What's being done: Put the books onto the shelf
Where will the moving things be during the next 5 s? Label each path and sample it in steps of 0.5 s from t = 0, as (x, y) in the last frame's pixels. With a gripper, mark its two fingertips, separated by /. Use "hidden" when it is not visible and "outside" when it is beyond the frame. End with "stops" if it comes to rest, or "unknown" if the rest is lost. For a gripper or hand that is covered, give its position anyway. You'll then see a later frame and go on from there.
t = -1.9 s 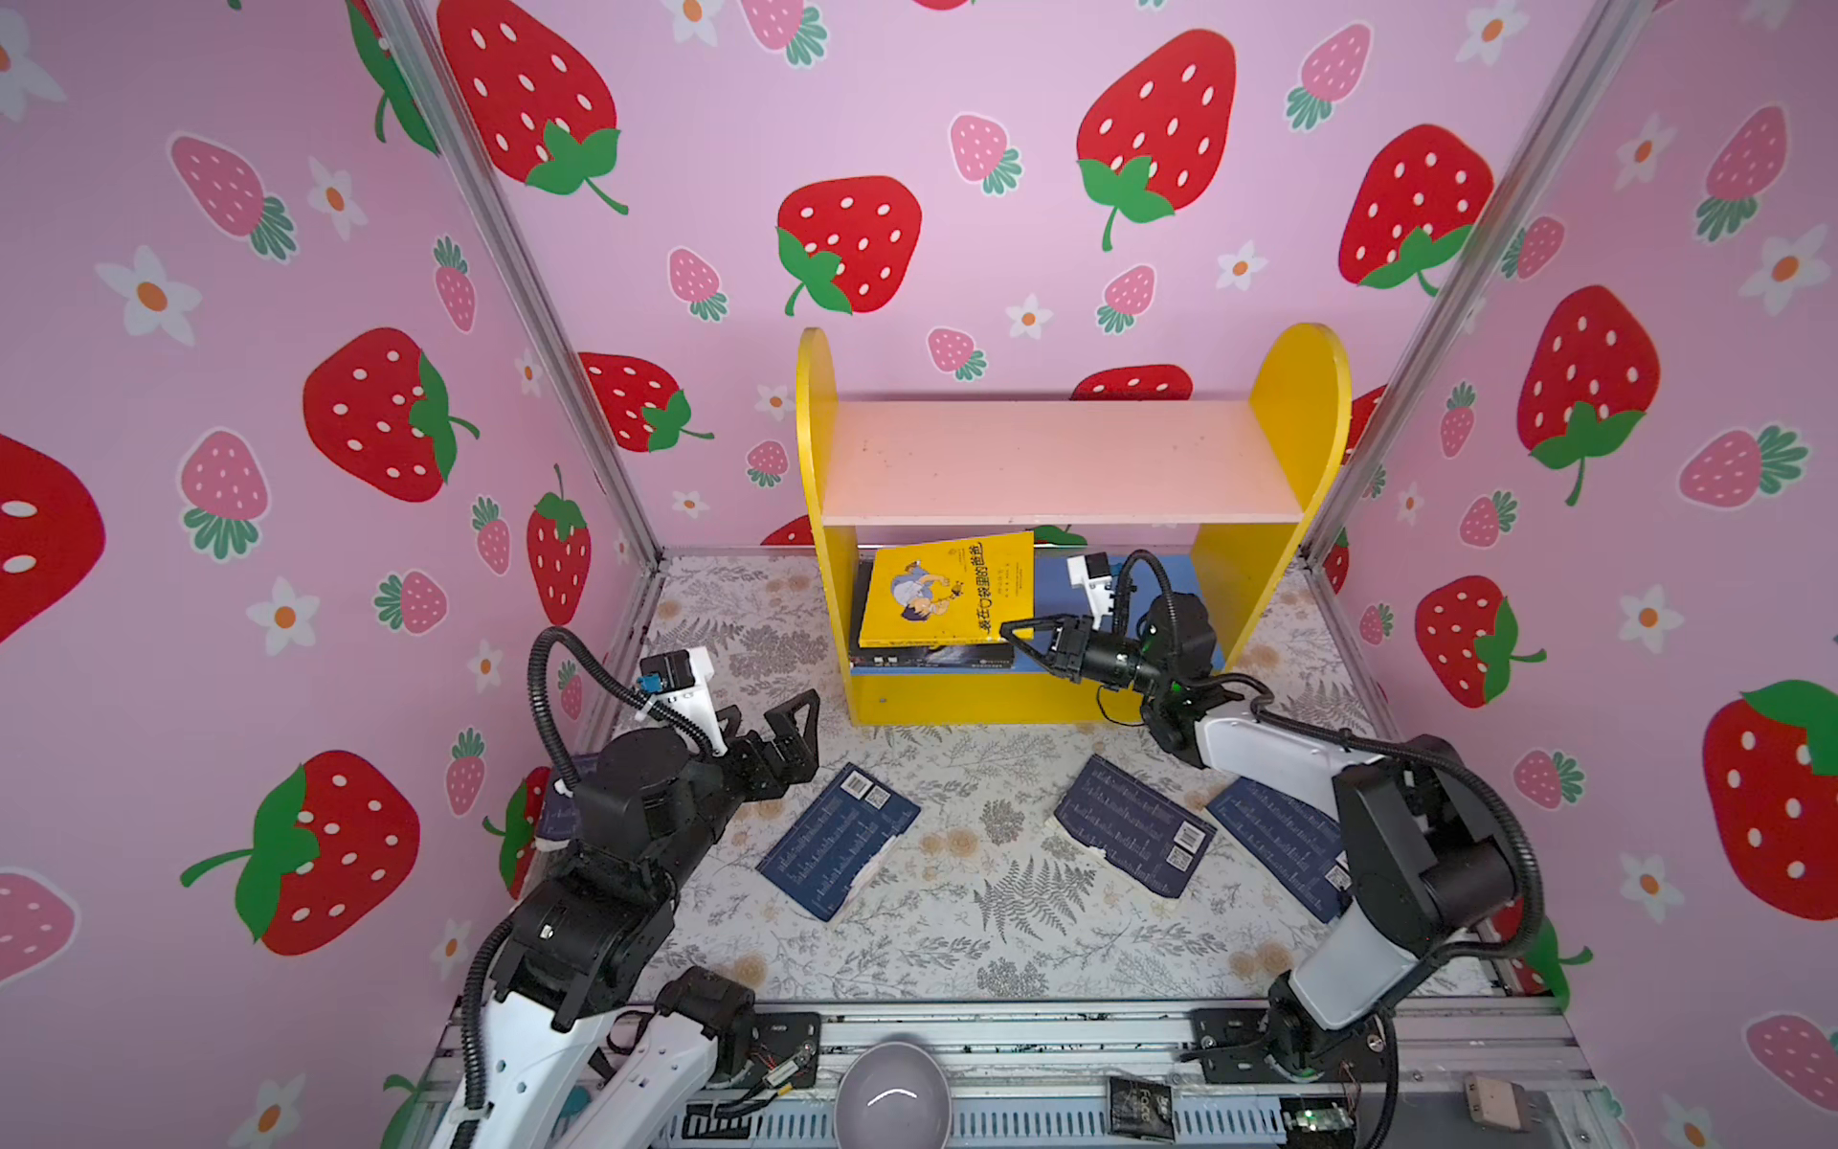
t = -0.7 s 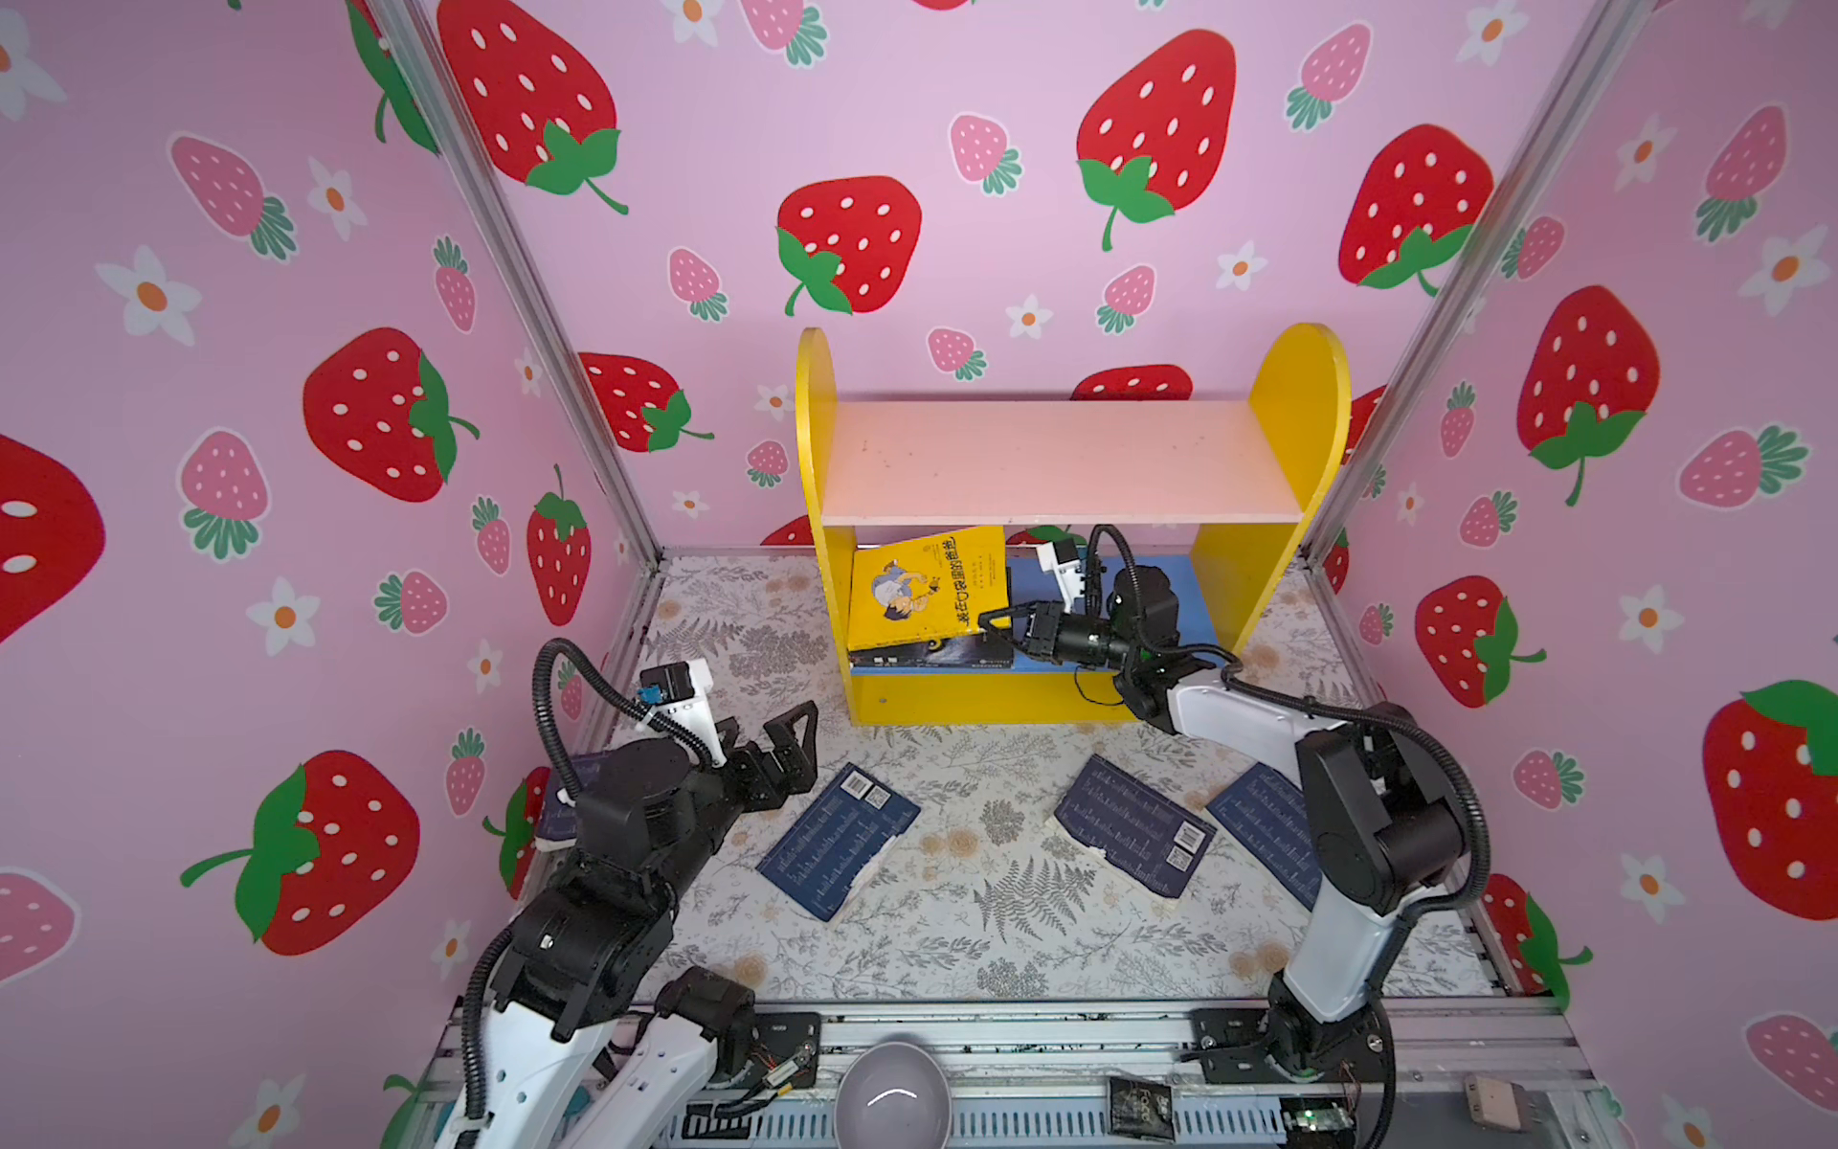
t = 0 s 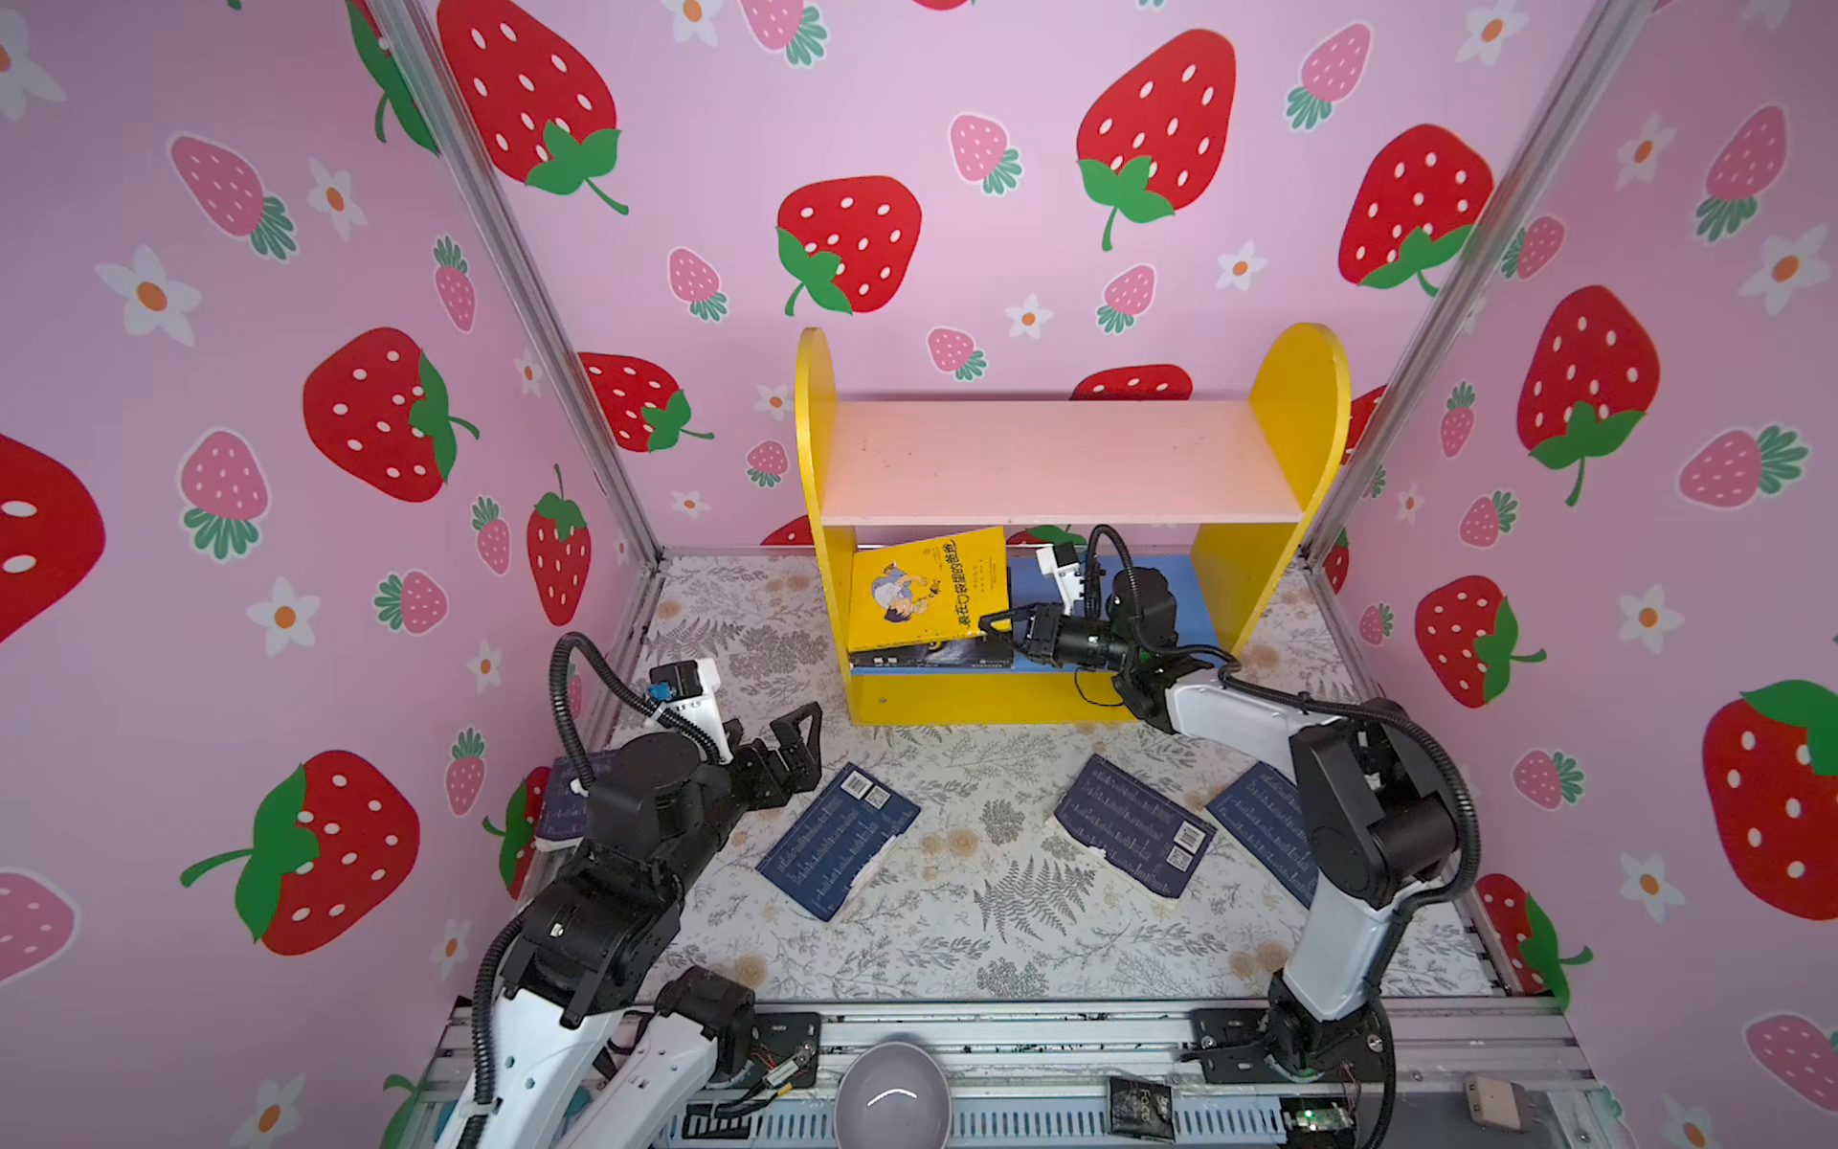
robot's left gripper: (750, 715)/(821, 701) (751, 716)/(823, 701) (754, 719)/(826, 704) (757, 719)/(827, 703) (759, 718)/(829, 703) (760, 720)/(830, 704) (762, 719)/(832, 703) (819, 811)/(872, 780) (794, 880)/(840, 830) (789, 881)/(827, 827) (804, 846)/(829, 801)
robot's right gripper: (979, 623)/(981, 625) (979, 626)/(981, 628) (981, 629)/(983, 631) (978, 632)/(982, 635) (973, 641)/(988, 644) (974, 646)/(1006, 646) (990, 636)/(1030, 632) (1036, 716)/(1073, 708) (973, 796)/(1004, 781) (892, 780)/(914, 760) (880, 783)/(894, 772)

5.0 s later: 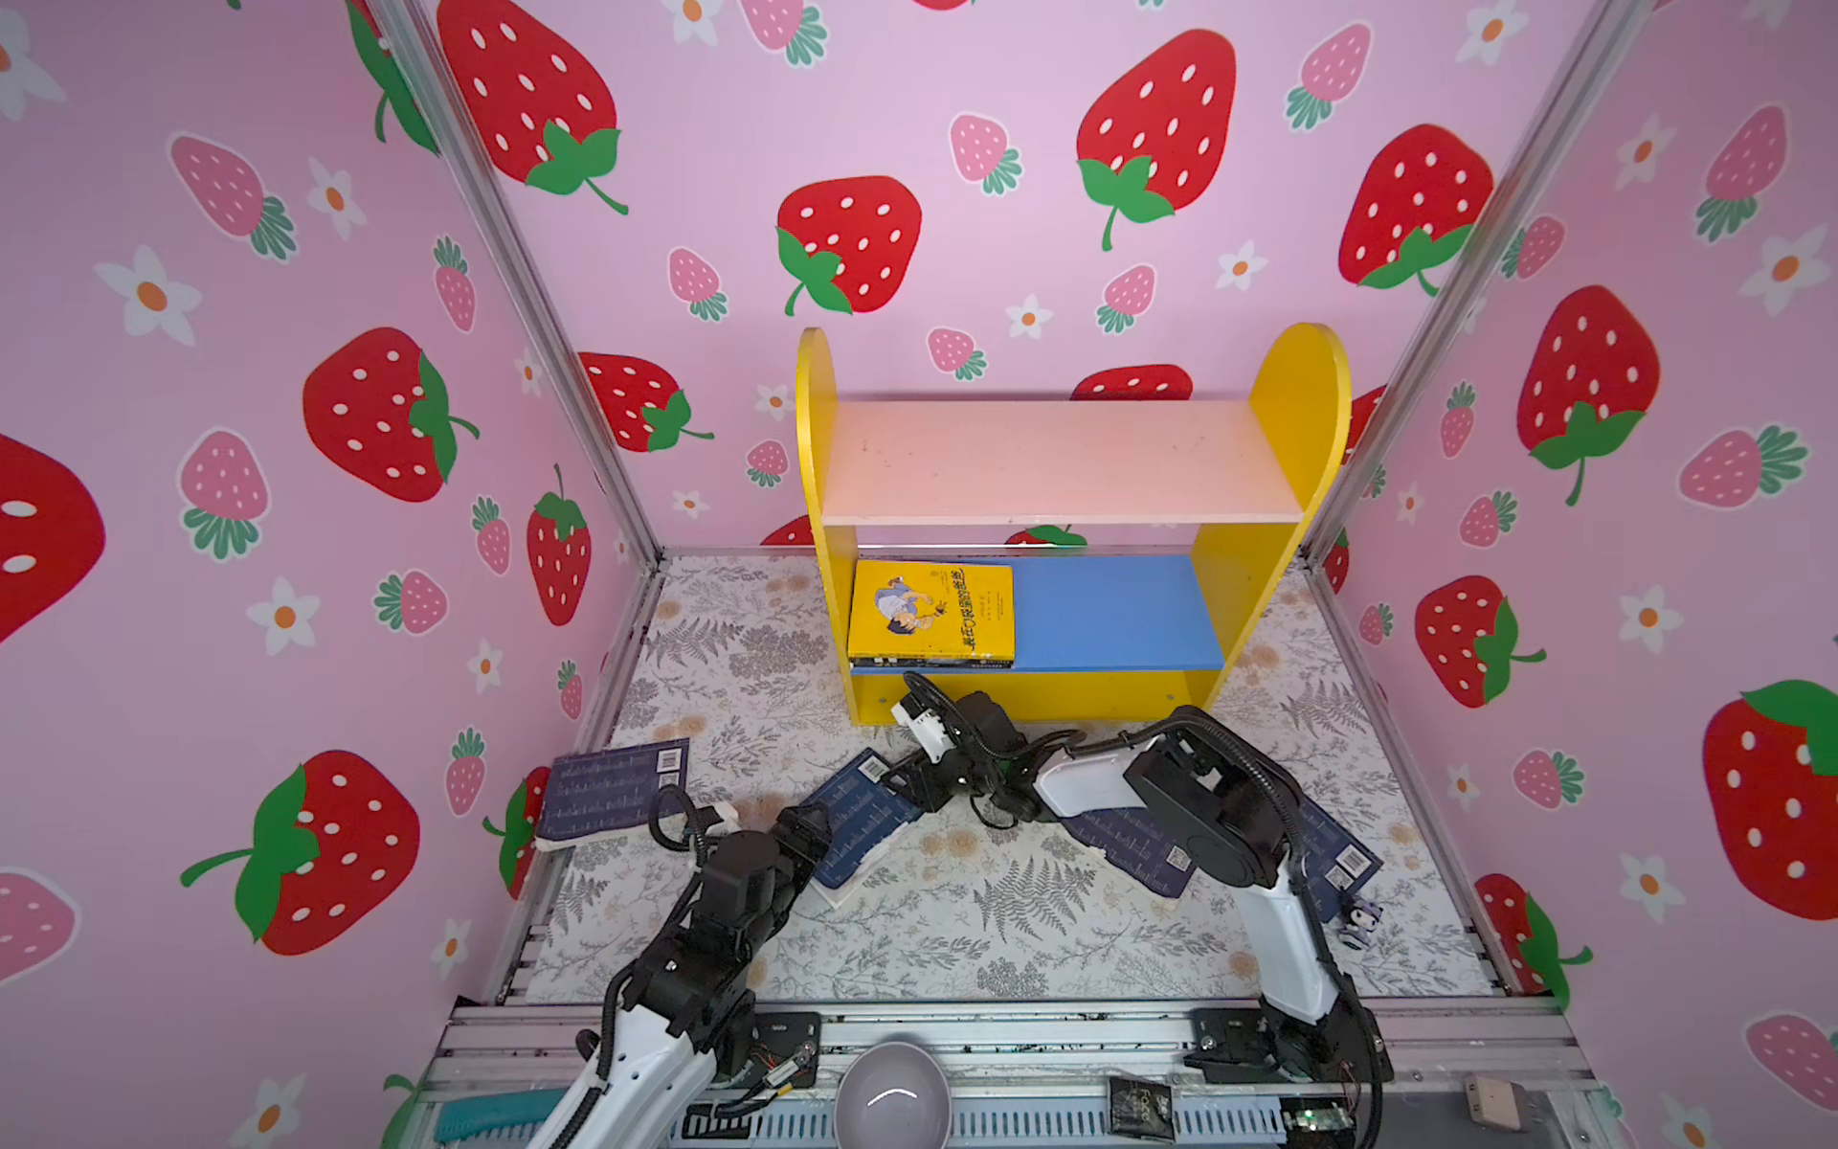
dark blue book: (850, 816) (853, 813) (856, 810) (865, 783) (871, 766) (874, 764) (878, 762) (882, 765) (886, 755) (916, 669) (942, 669)
robot's left gripper: (804, 846)/(829, 801) (818, 827)/(832, 800) (832, 814)/(835, 809) (847, 753)/(850, 749) (852, 752)/(855, 748) (858, 741)/(860, 737) (859, 739)/(861, 734) (862, 738)/(867, 726) (835, 701)/(861, 654) (811, 686)/(853, 667) (862, 676)/(893, 679)
robot's right gripper: (880, 783)/(894, 772) (878, 792)/(892, 780) (895, 768)/(923, 742) (932, 802)/(972, 743) (905, 834)/(945, 761) (876, 856)/(911, 778) (883, 805)/(907, 770) (904, 784)/(910, 777) (904, 787)/(909, 781) (940, 687)/(943, 682) (972, 681)/(971, 677)

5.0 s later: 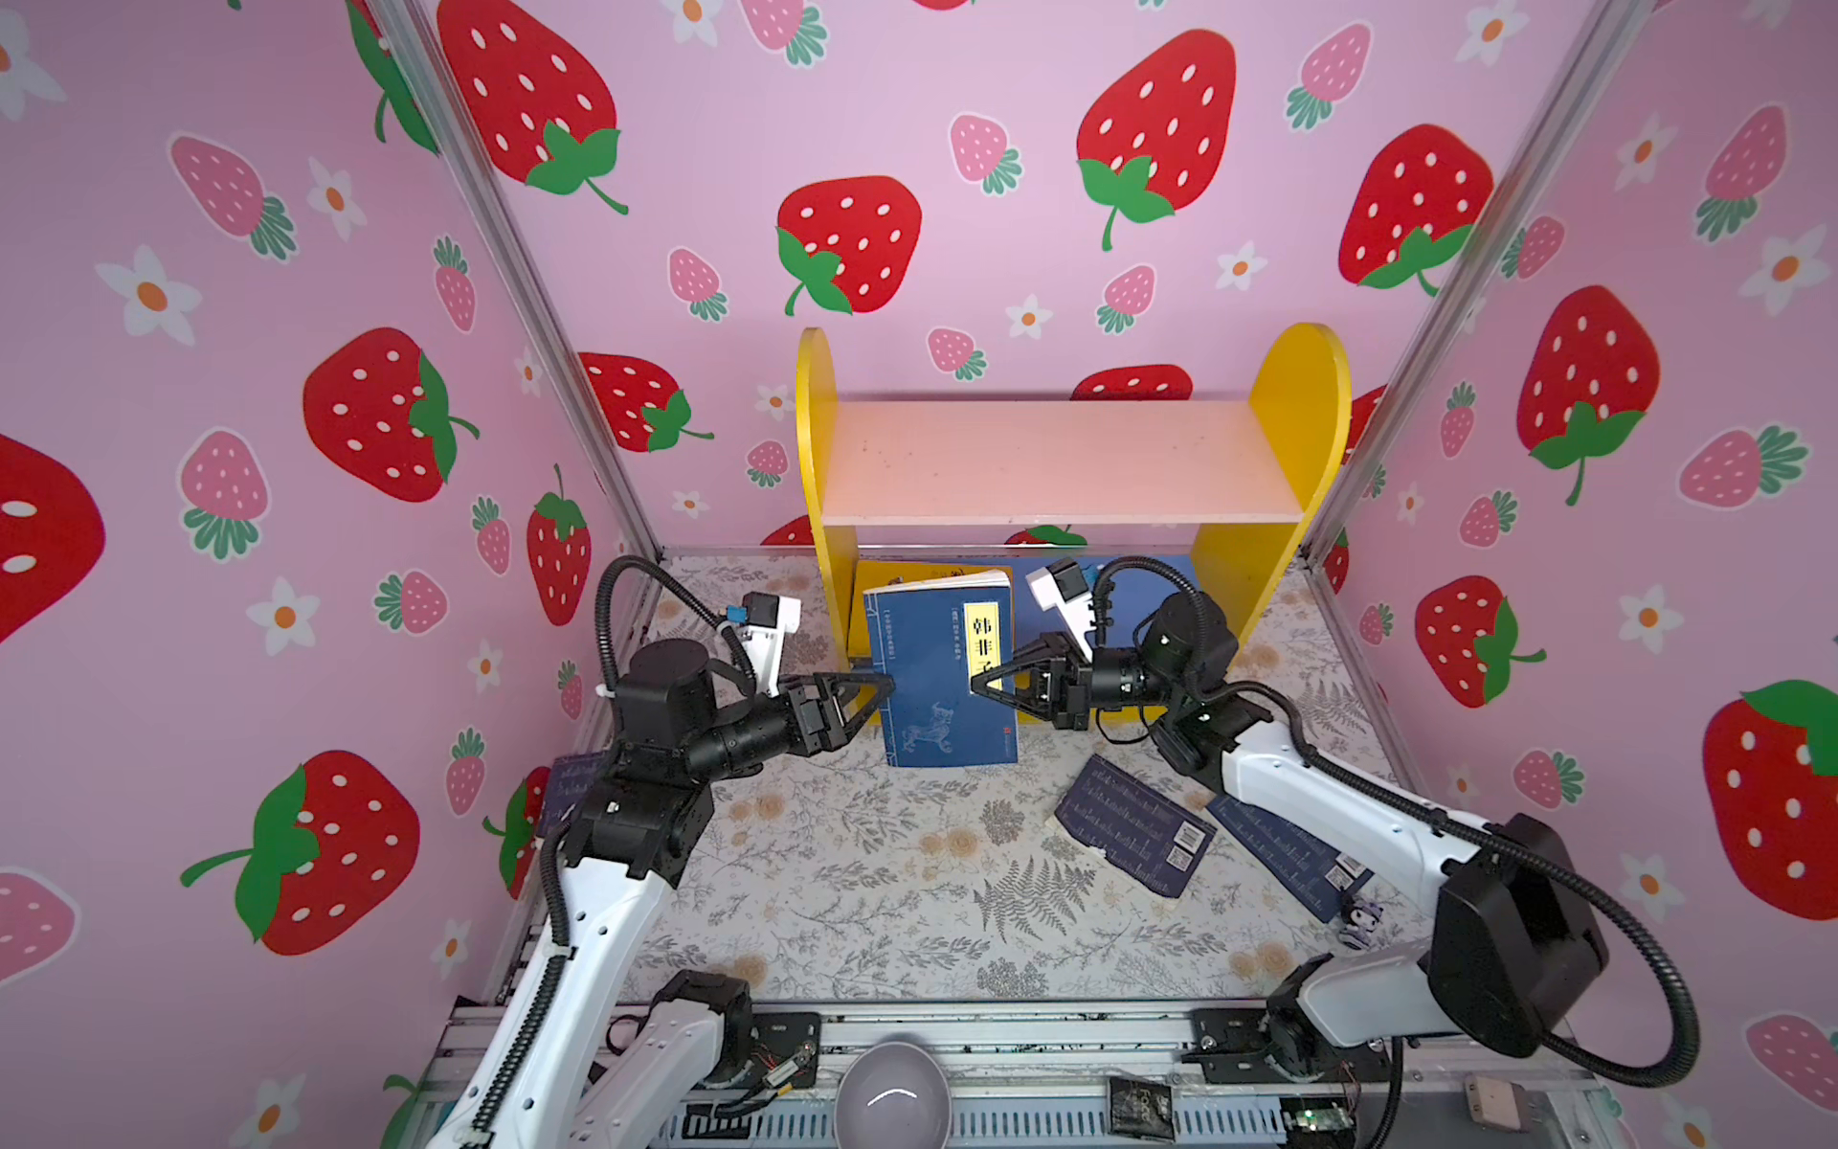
dark blue book: (942, 669) (932, 667) (905, 572) (982, 450) (966, 393) (942, 405) (925, 436) (914, 456) (911, 465) stops
robot's left gripper: (862, 676)/(893, 679) (908, 680)/(916, 684) (896, 614)/(899, 614) (971, 451)/(975, 449) (979, 415)/(983, 411) (943, 425)/(946, 420) (933, 456)/(937, 445) (926, 471)/(930, 459) (925, 480)/(932, 453) (911, 494)/(923, 445) (906, 499)/(921, 445)
robot's right gripper: (972, 681)/(971, 677) (961, 672)/(959, 670) (996, 605)/(992, 593) (1111, 482)/(1154, 460) (1085, 435)/(1140, 423) (1041, 396)/(1092, 387) (986, 420)/(1032, 405) (963, 436)/(1007, 421) (962, 436)/(1005, 422) (961, 436)/(1002, 422) (946, 440)/(988, 419)

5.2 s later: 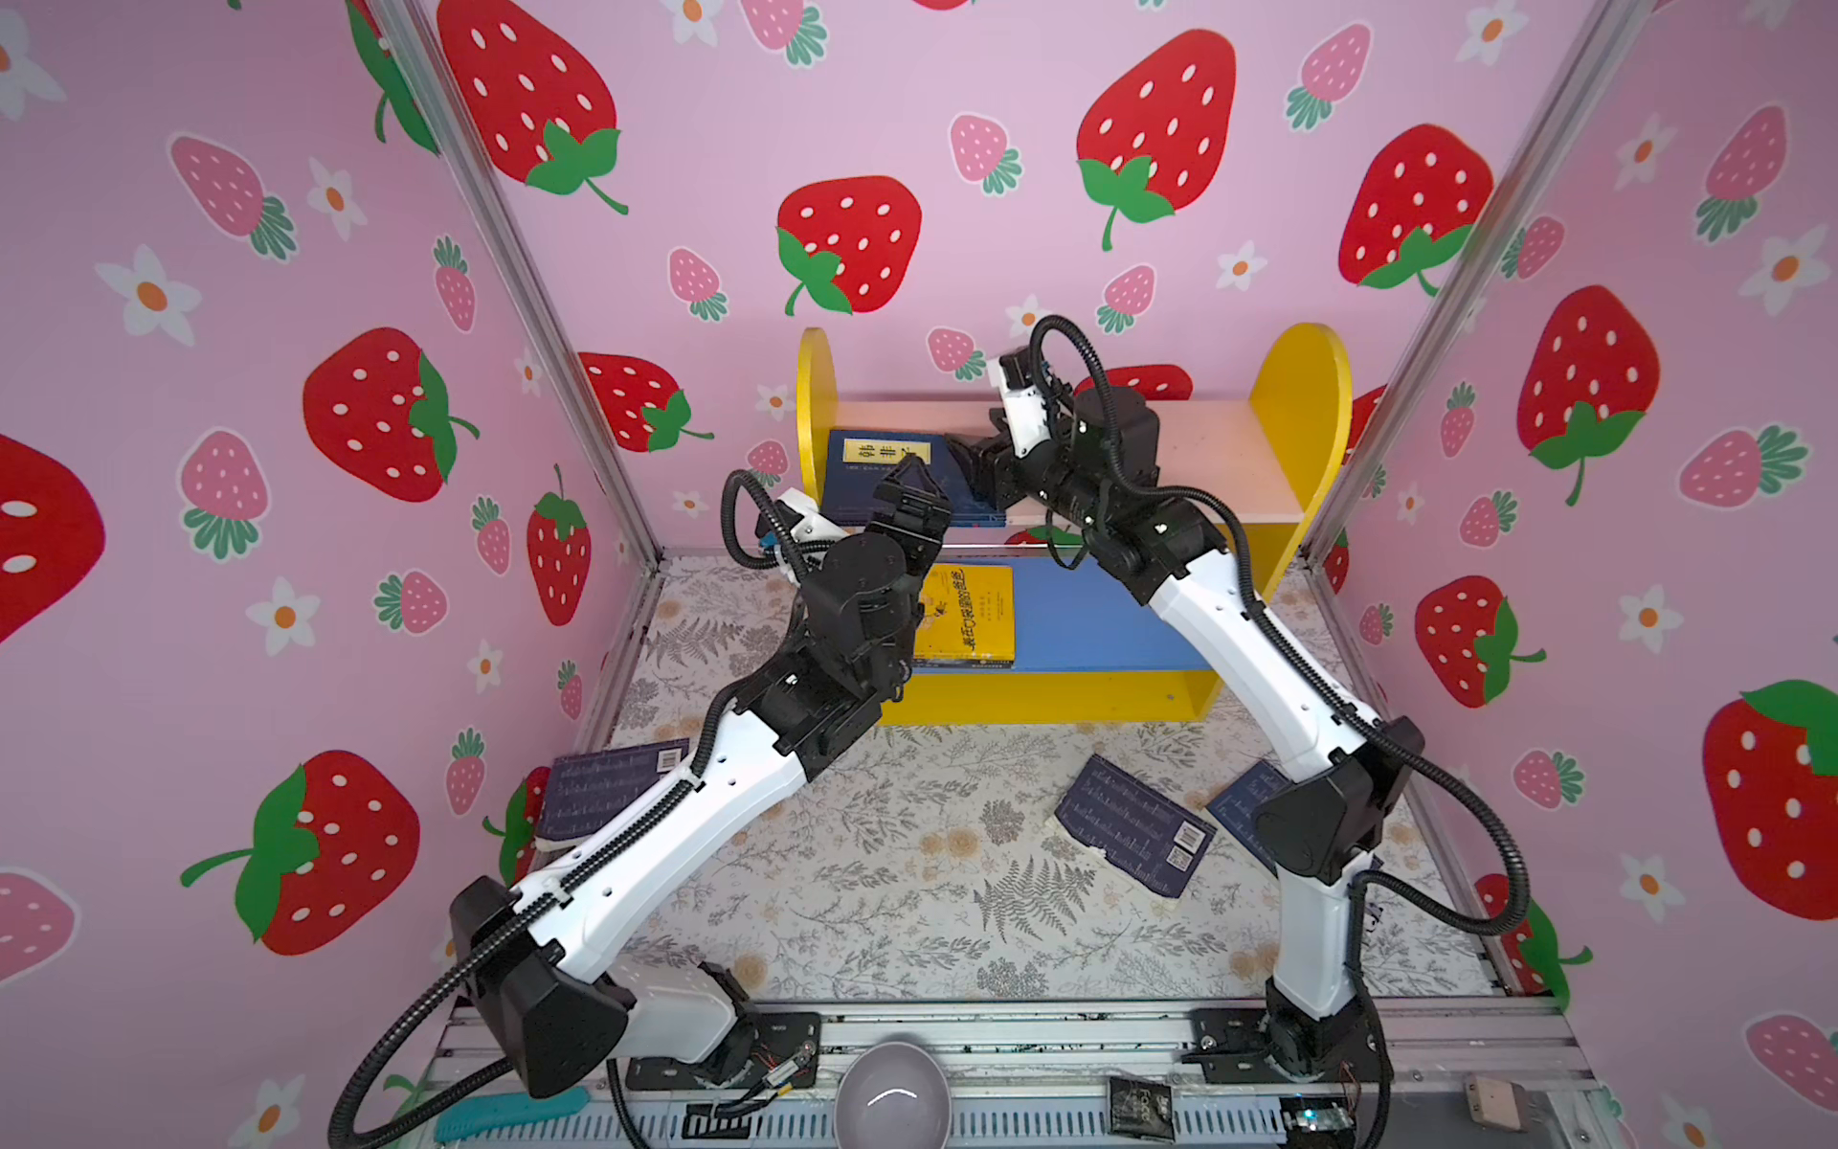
robot's left gripper: (886, 516)/(911, 454) (725, 581)/(804, 550) (758, 585)/(844, 598) (779, 552)/(847, 566) (793, 538)/(848, 551) (795, 524)/(839, 532) (793, 510)/(834, 516) (781, 508)/(824, 515) (770, 517)/(815, 525) (681, 583)/(748, 558) (589, 784)/(624, 714)
robot's right gripper: (948, 441)/(989, 418) (951, 438)/(1002, 409) (1040, 436)/(1114, 389) (997, 553)/(1044, 510) (982, 535)/(1024, 501) (979, 512)/(1012, 490) (973, 496)/(1000, 478) (985, 505)/(1024, 480) (987, 507)/(1022, 483) (991, 570)/(1032, 535) (1018, 671)/(1059, 639)

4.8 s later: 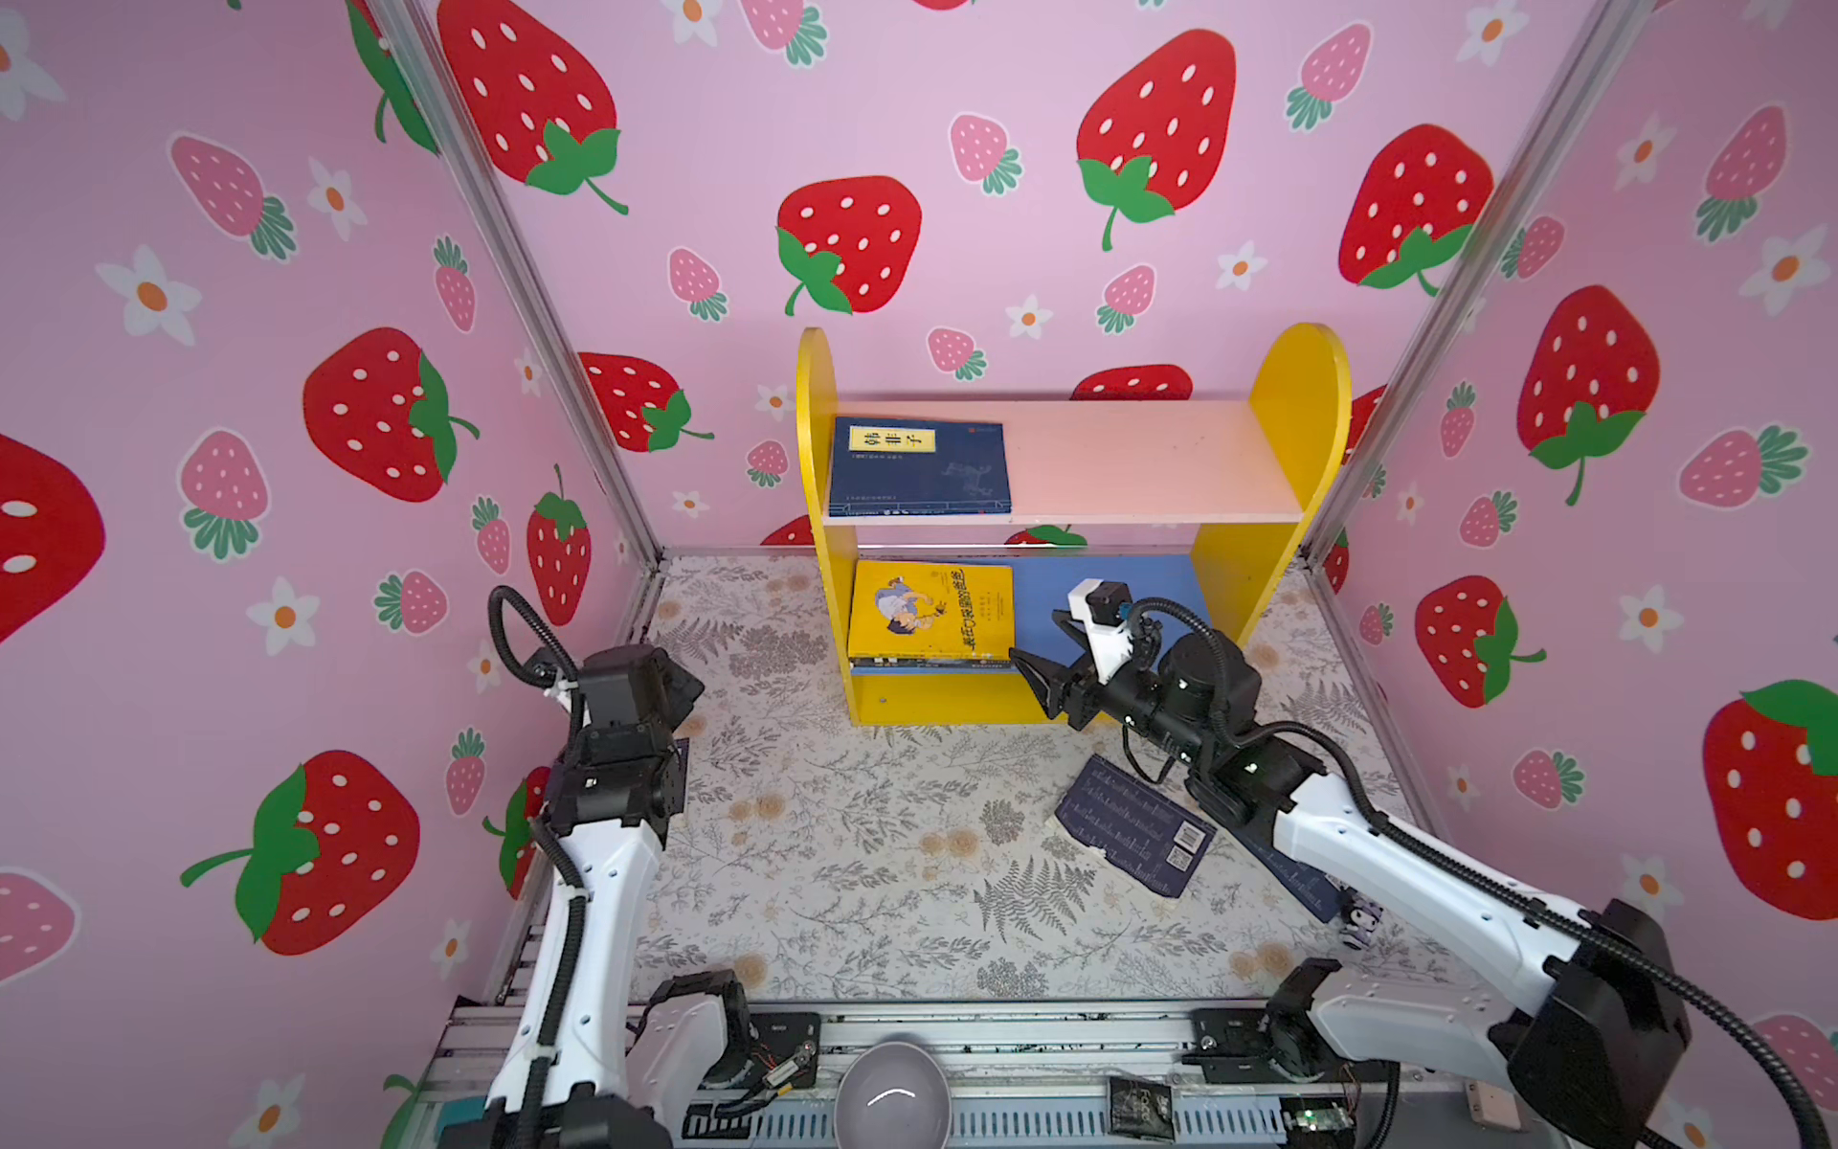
robot's left gripper: (605, 724)/(658, 661) (611, 825)/(627, 760) (632, 816)/(635, 774) (626, 798)/(626, 796) (616, 766)/(616, 766) (648, 722)/(663, 690) (647, 721)/(696, 679) (654, 727)/(712, 723) (657, 742)/(702, 749) (667, 756)/(704, 761) (665, 770)/(690, 772)
robot's right gripper: (1011, 650)/(1052, 615) (1020, 668)/(1061, 638) (1015, 671)/(1055, 642) (1008, 670)/(1047, 642) (1003, 671)/(1042, 643) (998, 673)/(1036, 644) (1008, 667)/(1049, 639) (1007, 687)/(1045, 657) stops

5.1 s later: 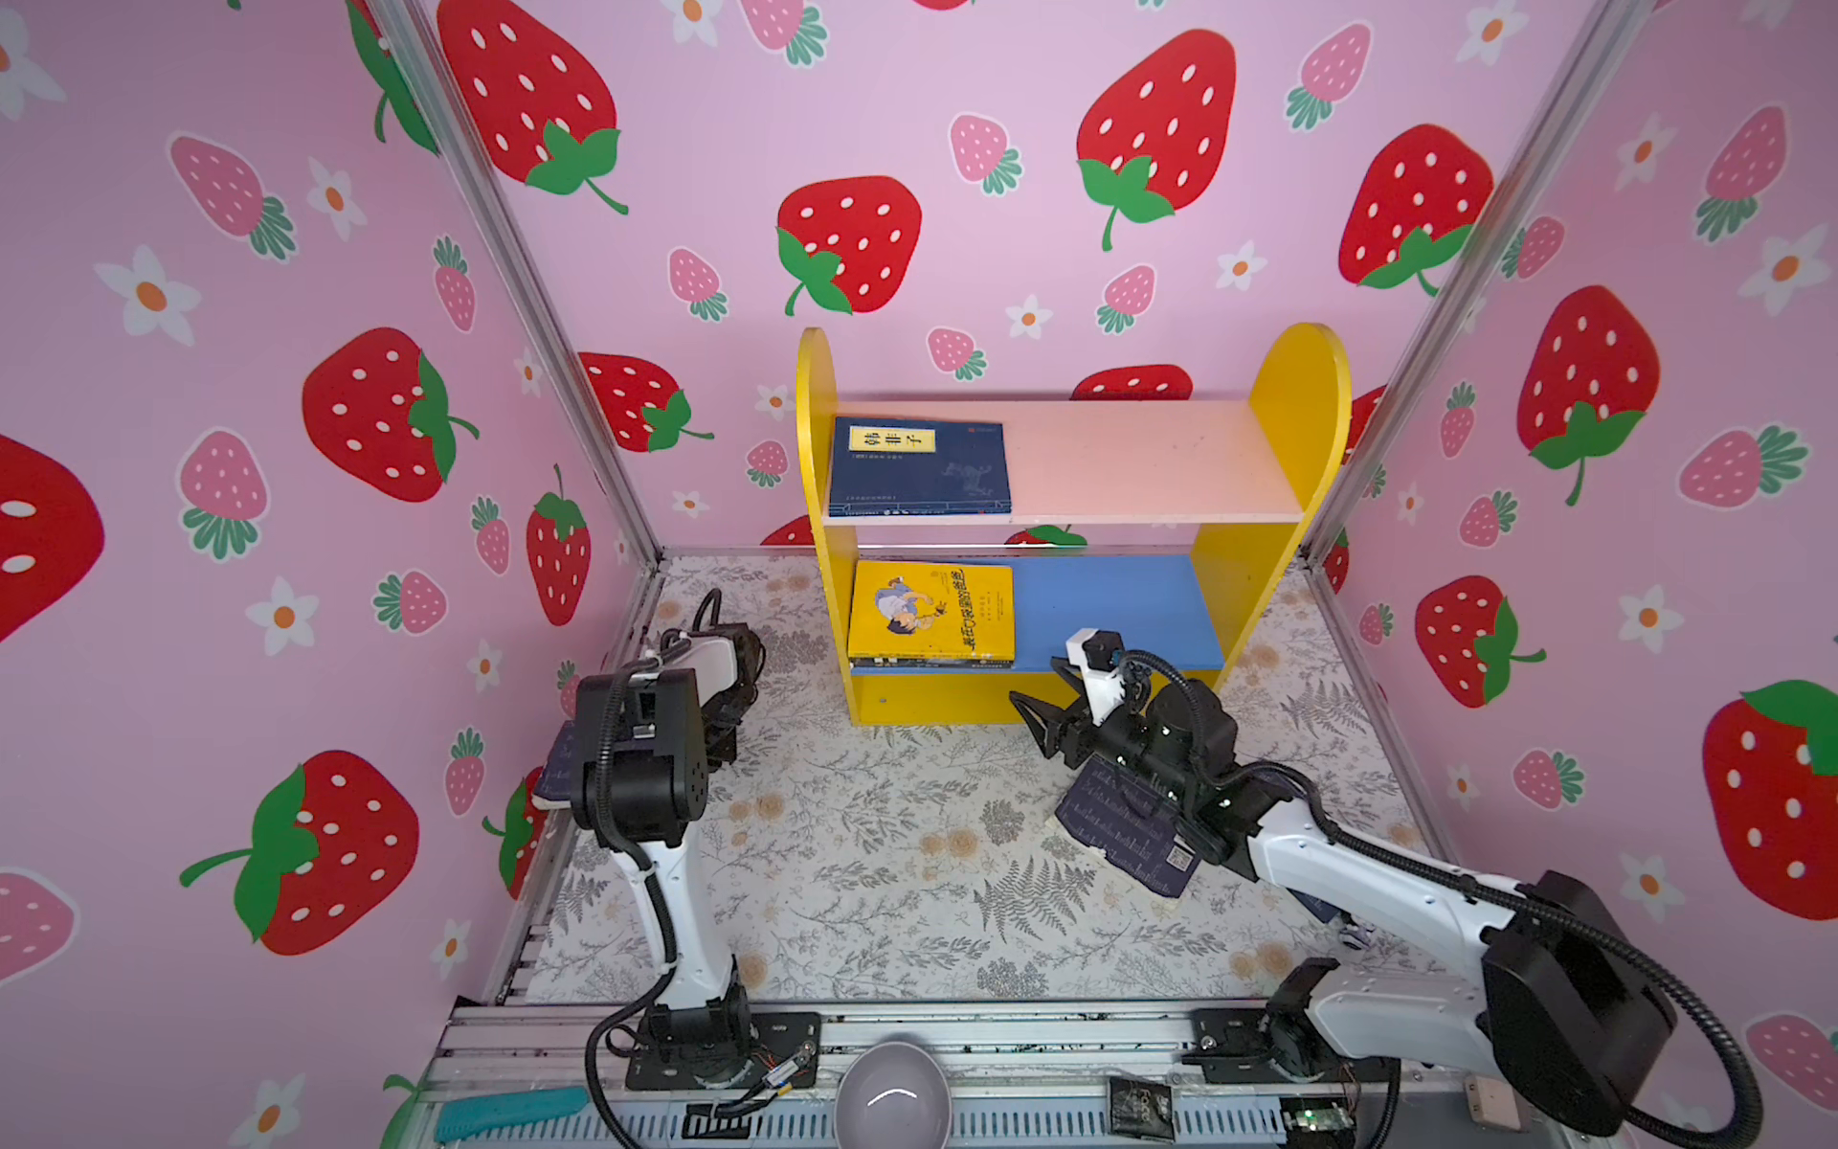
dark blue book: (612, 755) (612, 755) (652, 728) (727, 755) hidden (942, 836) (942, 836) (949, 829) (938, 818) (937, 796) (941, 770)
robot's left gripper: (667, 771)/(688, 773) (676, 770)/(677, 770) (682, 743)/(683, 744) (752, 767)/(753, 767) (835, 777)/(836, 777) (940, 688)/(940, 688) (870, 808)/(923, 800) (896, 865)/(933, 845) (923, 841)/(938, 831) (926, 813)/(932, 809) (933, 750)/(936, 747)
robot's right gripper: (1013, 693)/(1051, 662) (1015, 692)/(1054, 662) (1016, 689)/(1055, 659) (1014, 692)/(1053, 661) (992, 704)/(1027, 673) (976, 772)/(1006, 732) (996, 790)/(1037, 768) (994, 834)/(1021, 819) (977, 811)/(993, 801) (981, 793)/(1016, 764) (967, 856)/(1005, 788)

